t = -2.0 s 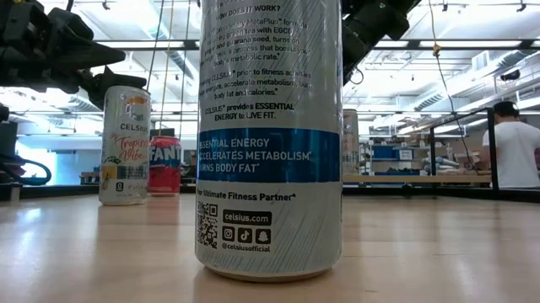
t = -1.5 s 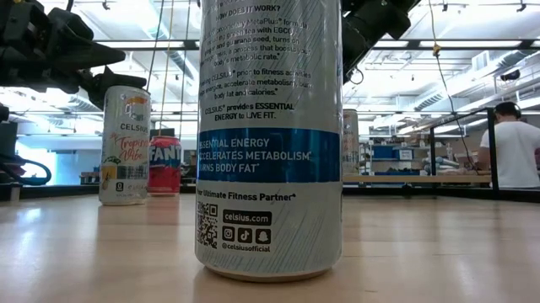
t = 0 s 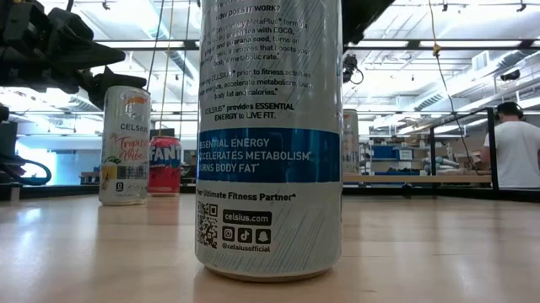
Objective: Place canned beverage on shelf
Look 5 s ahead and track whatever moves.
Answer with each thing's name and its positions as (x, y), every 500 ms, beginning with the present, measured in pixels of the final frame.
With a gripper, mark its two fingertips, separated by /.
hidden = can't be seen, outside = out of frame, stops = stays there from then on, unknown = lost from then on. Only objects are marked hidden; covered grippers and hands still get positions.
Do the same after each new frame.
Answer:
slim blue can: hidden hidden (381, 97) (390, 131) (390, 145) (387, 146) stops
robot's right gripper: (307, 58)/(304, 67) (354, 57)/(356, 60) (380, 77)/(384, 81) (384, 109)/(390, 113) (377, 127)/(384, 131) (375, 127)/(383, 131) (373, 118)/(382, 124) (367, 58)/(368, 80) outside/(361, 40) outside/(354, 1) outside/(417, 24)

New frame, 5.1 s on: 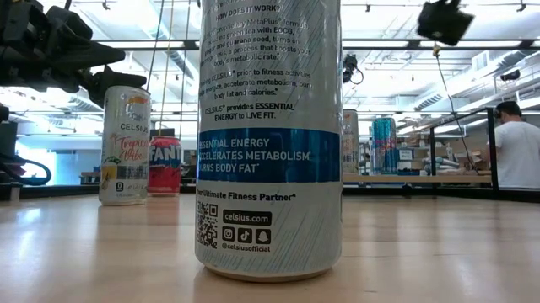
robot's right gripper: outside/(437, 24) outside outside outside outside outside outside outside outside outside outside

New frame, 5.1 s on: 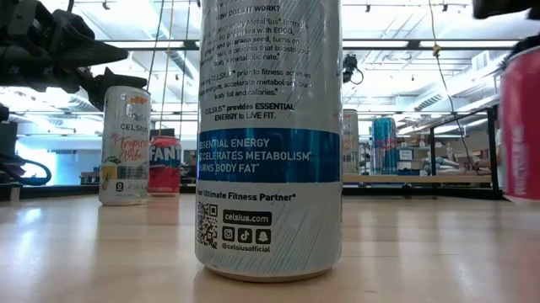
red Fanta can: (530, 126) (446, 112) (433, 118) (419, 125) (419, 129) (418, 133) (418, 137) (421, 142) (425, 146) stops
robot's right gripper: outside/(528, 121) (442, 90)/(440, 107) (427, 106)/(433, 109) (409, 115)/(422, 116) (407, 127)/(424, 130) (399, 123)/(417, 129) (401, 125)/(426, 129) (407, 138)/(434, 139) (406, 139)/(438, 139) (402, 126)/(433, 129) (403, 113)/(433, 119)

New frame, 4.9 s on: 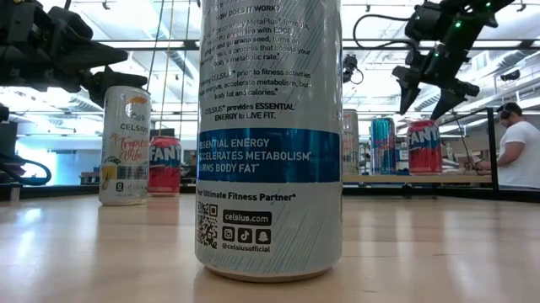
robot's right gripper: (401, 114)/(431, 120) (417, 110)/(449, 115) (410, 116)/(441, 121) (414, 129)/(444, 128) (421, 131)/(451, 127) (430, 135)/(460, 130) (422, 134)/(450, 131) (426, 133)/(443, 131) (428, 132)/(443, 130) (424, 140)/(439, 138) (411, 106)/(424, 110)

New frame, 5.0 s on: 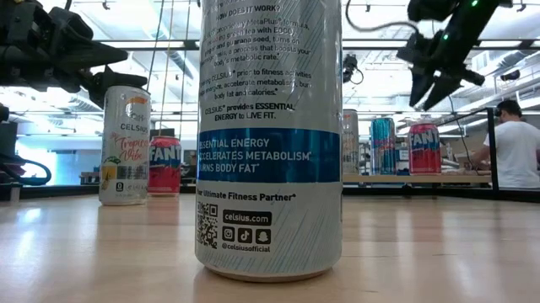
robot's left gripper: (147, 82)/(129, 59) (147, 81)/(130, 60) (149, 81)/(138, 55) (158, 78)/(148, 50) (160, 64)/(147, 31) (186, 41)/(172, 5) (229, 6)/outside outside outside outside outside
robot's right gripper: (411, 106)/(424, 110) (406, 94)/(417, 100) (401, 90)/(412, 95) (402, 88)/(411, 92) stops

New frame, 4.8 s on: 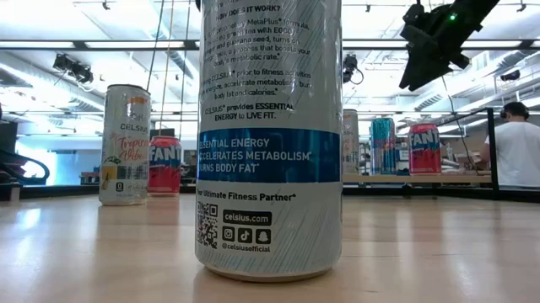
white and blue Celsius can: (270, 136) (270, 136) (270, 136) (270, 136) (270, 136) (272, 136) (275, 136) (278, 136) (275, 130) (264, 128) (254, 128)
robot's left gripper: outside outside outside outside outside outside outside outside (262, 21)/outside (248, 35)/outside outside
robot's right gripper: (401, 88)/(410, 90) (400, 87)/(409, 90) (400, 87)/(409, 89) (400, 87)/(409, 90) (399, 87)/(408, 90) (400, 87)/(408, 90) (399, 87)/(408, 90) (399, 87)/(408, 90) (400, 103)/(409, 105) (395, 103)/(403, 105) (395, 103)/(402, 106)

